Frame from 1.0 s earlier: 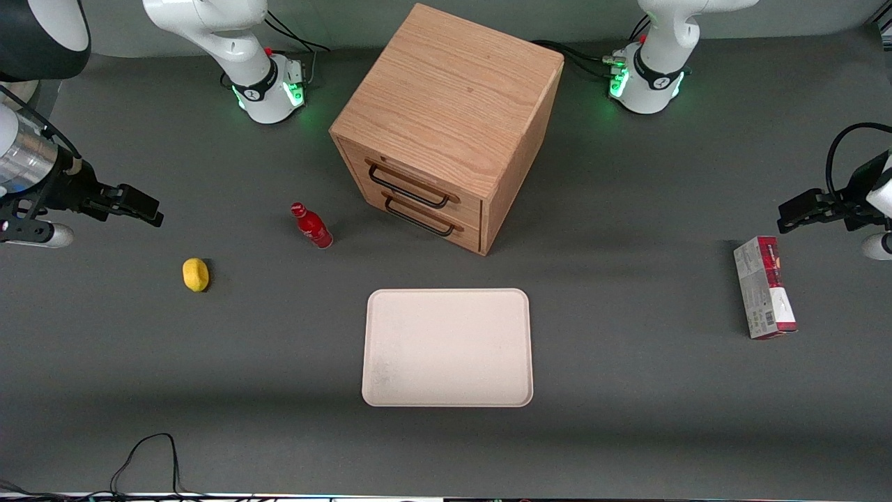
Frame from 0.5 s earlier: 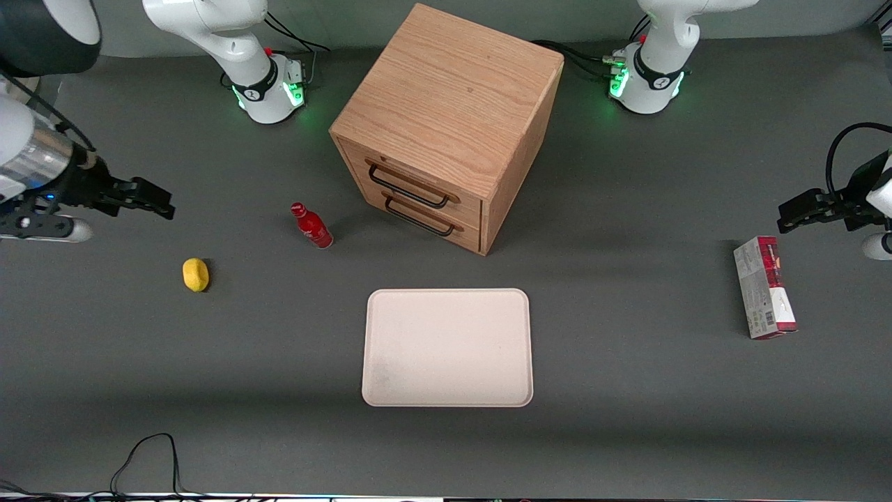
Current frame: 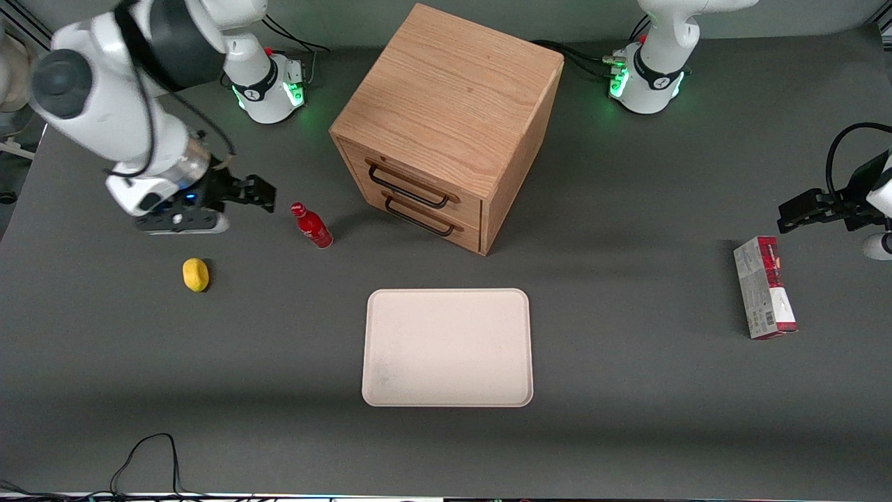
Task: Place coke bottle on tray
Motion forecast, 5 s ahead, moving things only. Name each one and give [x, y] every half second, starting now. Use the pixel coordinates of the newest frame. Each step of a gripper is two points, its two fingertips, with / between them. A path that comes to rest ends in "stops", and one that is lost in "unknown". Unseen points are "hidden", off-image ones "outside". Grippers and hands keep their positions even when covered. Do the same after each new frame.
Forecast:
red coke bottle: [312, 226] [312, 226] [312, 226] [312, 226] [312, 226] [315, 233] [292, 258] [268, 283] [288, 323] [359, 375] [378, 380]
gripper: [227, 209]/[272, 207] [266, 205]/[305, 204] [273, 213]/[310, 212] [286, 214]/[323, 213] [297, 216]/[317, 215] [298, 220]/[312, 220] [253, 223]/[270, 223] [214, 257]/[235, 258] [281, 316]/[300, 316] [338, 365]/[355, 365] [361, 371]/[377, 371]

